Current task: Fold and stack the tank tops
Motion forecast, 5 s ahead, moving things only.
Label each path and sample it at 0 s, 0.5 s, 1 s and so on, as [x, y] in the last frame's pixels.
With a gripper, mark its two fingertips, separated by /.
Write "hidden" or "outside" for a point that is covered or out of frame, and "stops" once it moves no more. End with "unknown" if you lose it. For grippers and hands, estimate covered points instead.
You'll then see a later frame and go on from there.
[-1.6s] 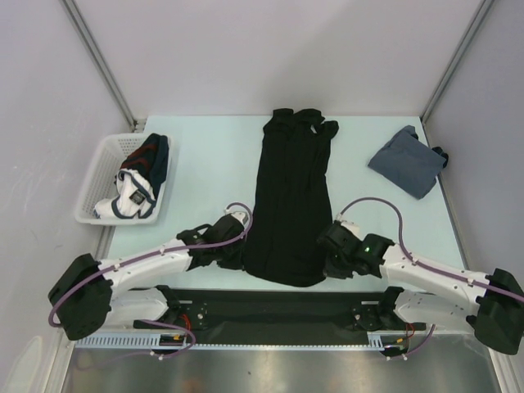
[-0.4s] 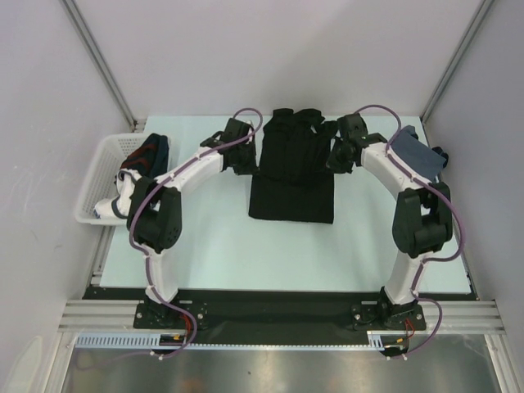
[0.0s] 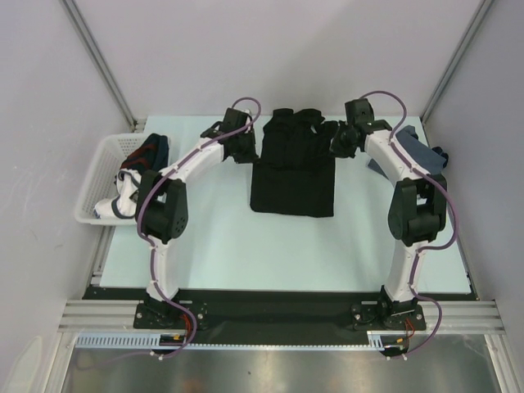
black tank top: [295, 165] [296, 164] [297, 162] [297, 162] [297, 162] [297, 162] [296, 157] [289, 188] [284, 213] stops
robot's left gripper: [257, 161]/[257, 161] [260, 148]/[260, 148] [250, 154]/[266, 151] [242, 189]/[261, 187] [250, 200]/[267, 198] [262, 198]/[262, 198] [258, 177]/[258, 177] [252, 263]/[252, 263] [223, 268]/[243, 268] [261, 248]/[282, 253] [289, 257]/[307, 262]
robot's right gripper: [331, 155]/[331, 155] [336, 149]/[336, 149] [326, 142]/[344, 152] [326, 195]/[339, 201] [326, 204]/[335, 207] [331, 206]/[331, 206] [339, 174]/[339, 174] [336, 259]/[336, 259] [327, 232]/[343, 237] [315, 172]/[325, 174] [305, 164]/[317, 170]

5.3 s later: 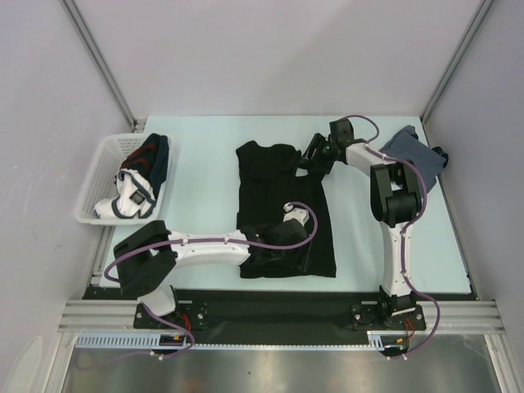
robot's left gripper: [291, 259]/[309, 264] [289, 267]/[305, 271] [293, 267]/[309, 273] [294, 269]/[309, 274] [296, 272]/[311, 278] [295, 275]/[314, 282] [280, 277]/[300, 285] [267, 263]/[287, 269] [233, 222]/[254, 221] [226, 177]/[239, 172] [235, 164]/[245, 160]
robot's right gripper: [299, 163]/[310, 170] [294, 147]/[304, 157] [299, 134]/[309, 145] [308, 130]/[309, 132] [294, 128]/[294, 128] [275, 125]/[285, 135] [275, 127]/[288, 138] [272, 134]/[287, 148] [269, 126]/[283, 136] [280, 148]/[287, 151] [295, 185]/[302, 186]

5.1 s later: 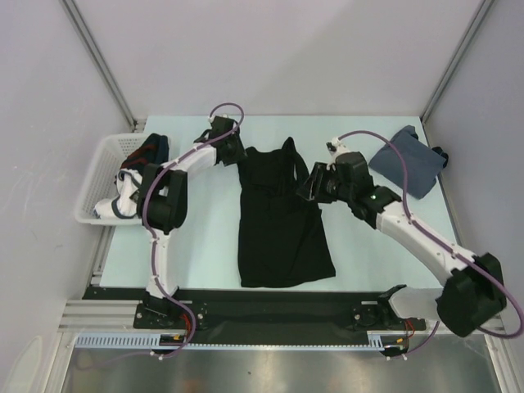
robot's left gripper: [237, 161]/[246, 157] [238, 158]/[244, 155] [244, 151]/[244, 151] [251, 129]/[252, 128] [236, 144]/[255, 134] [224, 171]/[245, 163] [229, 195]/[249, 190] [235, 213]/[250, 210] [240, 216]/[246, 215] [241, 216]/[241, 216] [239, 206]/[239, 206]
robot's right gripper: [298, 191]/[305, 192] [312, 209]/[321, 209] [298, 260]/[307, 258] [285, 265]/[293, 263] [285, 262]/[300, 259] [319, 225]/[334, 228] [318, 211]/[328, 213] [317, 211]/[319, 212] [316, 210]/[316, 210] [316, 209]/[316, 209] [319, 199]/[319, 199]

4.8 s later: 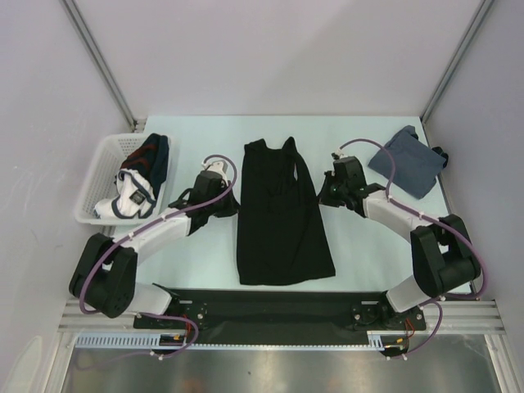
robot's left gripper: [239, 207]/[239, 207] [235, 202]/[235, 202] [233, 197]/[233, 197] [232, 199]/[248, 197] [234, 230]/[253, 230] [240, 268]/[254, 268] [244, 271]/[258, 271] [240, 276]/[242, 276] [240, 273]/[248, 273] [242, 271]/[242, 271] [242, 280]/[242, 280]
robot's right gripper: [318, 199]/[318, 199] [323, 200]/[323, 200] [325, 188]/[325, 188] [318, 187]/[333, 191] [326, 229]/[337, 231] [329, 261]/[341, 265] [335, 266]/[335, 266] [336, 269]/[336, 269] [336, 268]/[336, 268] [333, 260]/[333, 260] [339, 272]/[339, 272]

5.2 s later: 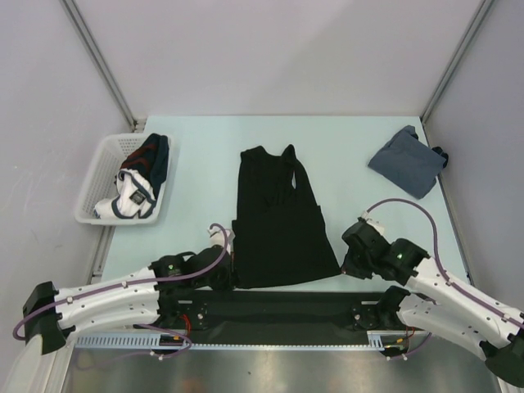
black tank top: [279, 222] [278, 206] [277, 193] [276, 185] [274, 181] [275, 182] [280, 184] [284, 185] stops
robot's left gripper: [241, 281]/[241, 281] [238, 232]/[238, 232] [233, 191]/[233, 191] [236, 165]/[236, 165] [226, 156]/[240, 147] [230, 161]/[245, 154] [240, 195]/[254, 190] [238, 202]/[248, 199] [234, 206]/[256, 201] [230, 201]/[252, 197] [223, 207]/[246, 202]
robot's right gripper: [341, 270]/[341, 270] [333, 213]/[333, 213] [318, 157]/[318, 157] [315, 140]/[315, 140] [310, 127]/[317, 136] [315, 155]/[321, 161] [310, 185]/[322, 190] [324, 201]/[324, 201] [350, 193]/[366, 204] [394, 183]/[397, 207] [406, 168]/[402, 186]

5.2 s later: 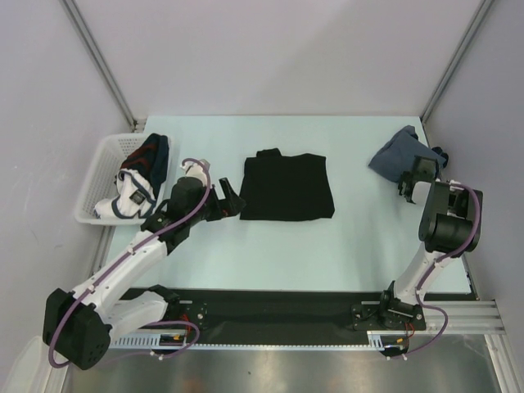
folded blue tank top: [408, 162] [365, 196] [365, 197] [365, 197] [365, 197] [365, 197] [365, 196] [365, 194] [361, 185] [329, 163] [291, 174]
robot's left gripper: [220, 207]/[243, 202] [233, 211]/[258, 209] [304, 204]/[329, 207] [331, 192]/[353, 194] [330, 192]/[350, 194] [335, 190]/[344, 190] [342, 191]/[342, 191] [342, 189]/[342, 189] [347, 172]/[347, 172] [321, 156]/[321, 156] [268, 153]/[268, 153]
robot's right gripper: [403, 179]/[403, 179] [370, 215]/[376, 233] [396, 188]/[414, 208] [383, 199]/[396, 210] [389, 198]/[403, 210] [389, 196]/[397, 205] [389, 195]/[389, 195] [388, 182]/[388, 182] [383, 181]/[383, 181] [358, 156]/[358, 156] [304, 153]/[304, 153]

